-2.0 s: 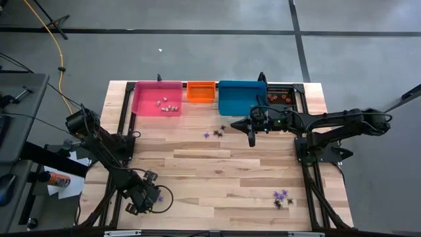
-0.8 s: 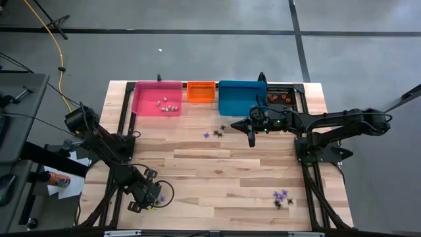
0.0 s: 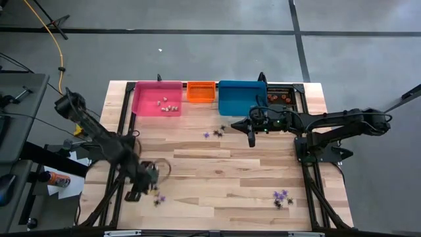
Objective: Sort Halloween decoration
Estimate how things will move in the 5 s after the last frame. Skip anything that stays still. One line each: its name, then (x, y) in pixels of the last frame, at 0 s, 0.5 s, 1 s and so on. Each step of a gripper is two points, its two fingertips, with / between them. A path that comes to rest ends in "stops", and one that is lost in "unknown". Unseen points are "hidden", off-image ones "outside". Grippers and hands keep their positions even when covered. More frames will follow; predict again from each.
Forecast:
small white skull: hidden (193, 124) (198, 115) (198, 115) hidden hidden hidden hidden hidden hidden hidden
robot's left gripper: (147, 190)/(147, 192) (194, 124)/(195, 126) (200, 114)/(200, 116) (198, 109)/(198, 111) (166, 83)/(168, 84) (163, 99)/(168, 100) (177, 84)/(181, 87) (185, 105)/(185, 105) stops
robot's right gripper: (231, 127)/(231, 126) (231, 126)/(231, 126) (230, 119)/(230, 119) (230, 120)/(230, 120) (230, 118)/(230, 118) (230, 120)/(230, 120) (230, 114)/(230, 114) (230, 113)/(230, 113) (221, 121)/(223, 117) (220, 141)/(221, 134) (219, 140)/(220, 133)

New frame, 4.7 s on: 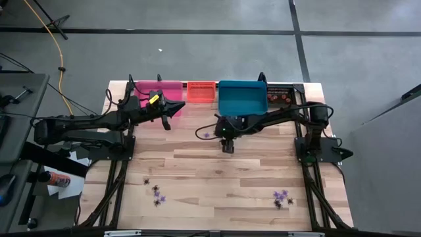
black toy spider: hidden hidden hidden (244, 116) (244, 111) (244, 104) hidden hidden hidden hidden hidden
robot's right gripper: (220, 142)/(221, 135) (220, 138)/(221, 134) (227, 136)/(227, 136) (245, 129)/(245, 129) (244, 106)/(244, 106) (244, 108)/(244, 108) (244, 96)/(244, 95) (242, 98)/(243, 98) (243, 101)/(245, 101) stops

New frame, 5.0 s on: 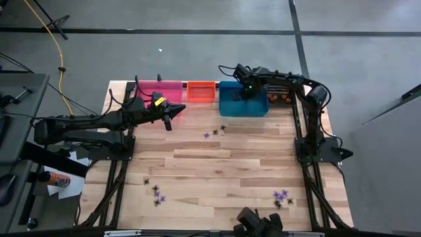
black toy spider: (277, 203) (277, 203) (277, 203) (277, 203) hidden hidden hidden hidden hidden (258, 147) (251, 122)
black toy spider: (279, 205) (279, 205) (279, 205) (279, 205) hidden hidden hidden hidden hidden (270, 204) (270, 204)
robot's right gripper: (245, 99)/(247, 99) (241, 97)/(249, 94) (242, 129)/(247, 123) (260, 174)/(264, 169) (279, 213)/(288, 208) (274, 208)/(282, 207) (277, 208)/(283, 207) (278, 208)/(281, 207) (283, 208)/(283, 208) (260, 165)/(260, 165) (250, 124)/(250, 124)

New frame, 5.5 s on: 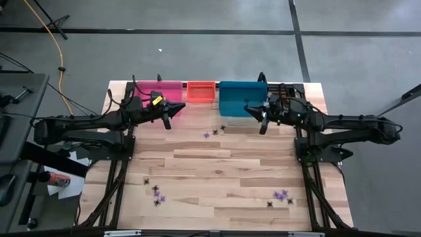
black toy spider: (245, 107) hidden hidden hidden (230, 101) stops
robot's left gripper: (185, 105)/(185, 105) (186, 105)/(186, 105) (186, 106)/(186, 106) (186, 106)/(186, 106) (186, 107)/(186, 107) (186, 107)/(186, 107) (186, 107)/(186, 107) (186, 107)/(186, 107) (188, 117)/(188, 117) (187, 119)/(187, 119) (157, 161)/(158, 165)
robot's right gripper: (244, 109)/(244, 109) (240, 93)/(240, 93) (235, 98)/(235, 98) (234, 102)/(235, 102) (232, 100)/(240, 98) (234, 90)/(241, 86) (238, 115)/(241, 108) (236, 121)/(237, 116) (236, 115)/(236, 115) (236, 115)/(236, 115) (238, 119)/(238, 119)

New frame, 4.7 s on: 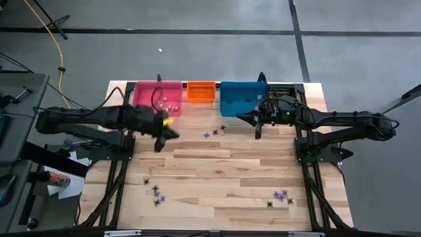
black toy spider: (146, 181) hidden (146, 181) (146, 181) hidden hidden (192, 108) (196, 108) (206, 103) hidden hidden
robot's left gripper: (179, 136)/(179, 137) (151, 168)/(152, 175) (146, 176)/(146, 184) (146, 176)/(146, 184) (146, 178)/(146, 178) (162, 162)/(162, 162) (190, 110)/(190, 110) (195, 110)/(195, 110) (218, 102)/(218, 102) (230, 100)/(230, 100) (227, 100)/(229, 103)
robot's right gripper: (237, 116)/(237, 116) (238, 119)/(238, 119) (238, 118)/(238, 118) (239, 118)/(239, 118) (239, 119)/(239, 119) (239, 119)/(239, 119) (231, 112)/(231, 112) (228, 115)/(228, 115) (231, 106)/(231, 106) (233, 98)/(233, 98) (233, 97)/(233, 97)

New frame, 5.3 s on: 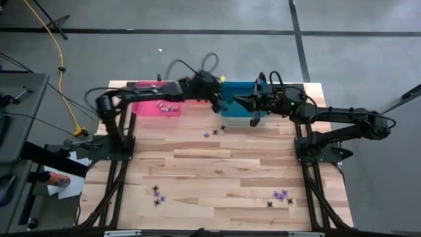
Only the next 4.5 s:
black toy spider: (270, 204) (270, 204) (270, 204) (270, 204) hidden hidden hidden hidden (257, 188) hidden
robot's left gripper: (221, 93)/(225, 98) (196, 110)/(196, 113) (186, 115)/(186, 115) (186, 115)/(186, 115) (186, 116)/(186, 116) (186, 117)/(186, 117) (186, 119)/(186, 119) (186, 119)/(186, 119) (186, 116)/(186, 116) (186, 116)/(186, 116)
robot's right gripper: (233, 97)/(233, 97) (232, 101)/(232, 101) (232, 101)/(232, 101) (244, 154)/(245, 151) (266, 202)/(273, 202) (267, 208)/(275, 208) (269, 204)/(274, 203) (270, 199)/(270, 199) (257, 170)/(257, 170) (261, 186)/(261, 183)

